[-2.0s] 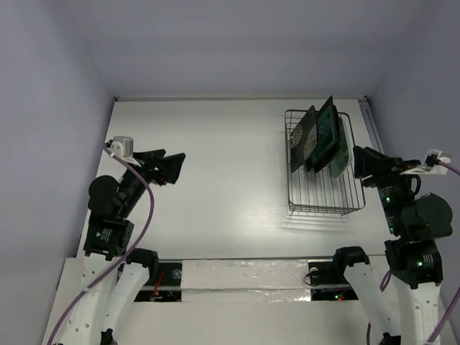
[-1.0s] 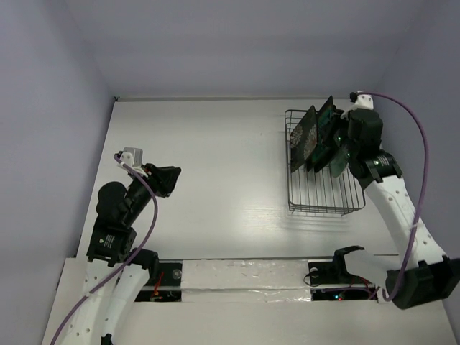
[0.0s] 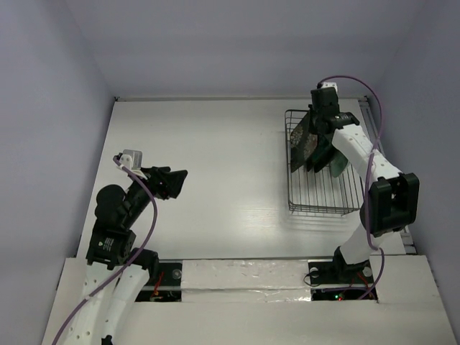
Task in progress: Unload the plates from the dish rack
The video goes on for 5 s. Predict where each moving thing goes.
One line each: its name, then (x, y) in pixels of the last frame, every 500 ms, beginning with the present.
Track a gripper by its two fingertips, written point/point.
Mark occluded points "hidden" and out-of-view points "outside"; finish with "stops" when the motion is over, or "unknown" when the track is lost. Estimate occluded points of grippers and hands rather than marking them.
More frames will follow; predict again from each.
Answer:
black floral square plate: (303, 139) (305, 135) (302, 110) (217, 112) (181, 143) (184, 150) (186, 153) stops
right gripper: (310, 109)/(311, 131) (303, 109)/(307, 125) (313, 86)/(315, 111) (235, 105)/(241, 114) (198, 133)/(203, 139) (203, 137)/(207, 145) (202, 135)/(210, 145) (228, 124)/(233, 137) (308, 105)/(305, 126) (327, 101)/(324, 124) (322, 104)/(320, 126)

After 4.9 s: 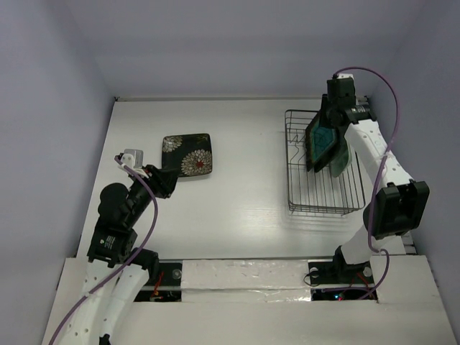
teal square plate with brown rim: (321, 134) (321, 134) (323, 133) (325, 132) (326, 119) (296, 109) (252, 156) (247, 156) (243, 156) (242, 153) (257, 148)
right gripper: (323, 103)/(321, 126) (320, 108)/(319, 129) (323, 107)/(323, 127) (327, 106)/(327, 126) (334, 99)/(333, 119) (315, 105)/(314, 123) (266, 150)/(272, 158) (262, 153)/(267, 161) (258, 156)/(262, 164) (256, 155)/(260, 162) (271, 147)/(274, 157)

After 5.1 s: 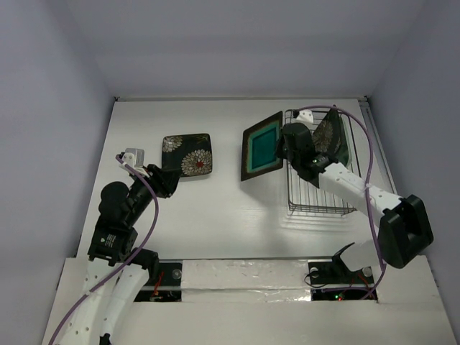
teal square plate with brown rim: (262, 146) (226, 143) (199, 147) (188, 151) stops
black floral square plate: (326, 139) (326, 139) (326, 139) (326, 139) (326, 139) (326, 139) (326, 139) (326, 139) (327, 139) (327, 139) (318, 134)
right gripper: (277, 145)/(279, 156) (242, 142)/(249, 148) (216, 146)/(225, 152) (202, 149)/(213, 155) (197, 149)/(210, 153) (197, 154)/(210, 156) (204, 150)/(216, 152) (322, 121)/(325, 136) (327, 120)/(331, 137) (327, 119)/(330, 136) (320, 117)/(323, 132)

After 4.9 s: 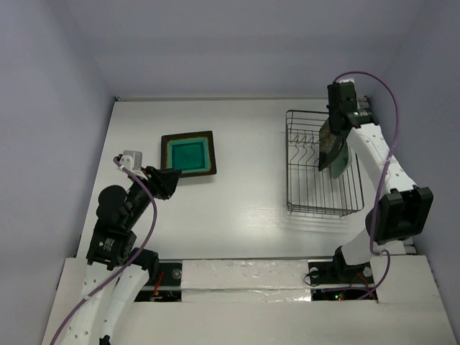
black floral square plate: (332, 137) (280, 126) (227, 127) (189, 147) (186, 152) stops
left gripper: (181, 171)/(170, 198) (181, 171)/(170, 198) (181, 171)/(170, 198) (181, 171)/(170, 198) (181, 171)/(170, 198) (181, 171)/(170, 198) (181, 171)/(170, 198) (182, 172)/(169, 202) (182, 174)/(168, 206) stops
right gripper: (330, 116)/(333, 133) (293, 120)/(298, 131) (250, 129)/(256, 136) (211, 146)/(218, 152) (206, 151)/(216, 158) (193, 144)/(206, 150) (196, 148)/(207, 156) (272, 143)/(284, 151) (325, 138)/(335, 147) (329, 135)/(336, 146) (330, 130)/(338, 141)

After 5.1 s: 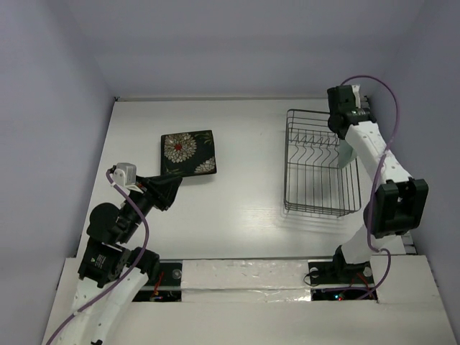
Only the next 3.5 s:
pale green rectangular plate: (346, 139) (287, 144) (251, 172) (240, 194) stops
left gripper: (182, 178)/(167, 209) (183, 175)/(169, 207) (183, 173)/(169, 205) (183, 173)/(171, 203) (185, 173)/(175, 201) stops
right gripper: (332, 127)/(340, 138) (293, 143)/(299, 154) (264, 172)/(271, 180) (252, 194)/(261, 200) (250, 198)/(259, 203) (252, 186)/(266, 195) (292, 153)/(298, 177) (334, 154)/(331, 180)

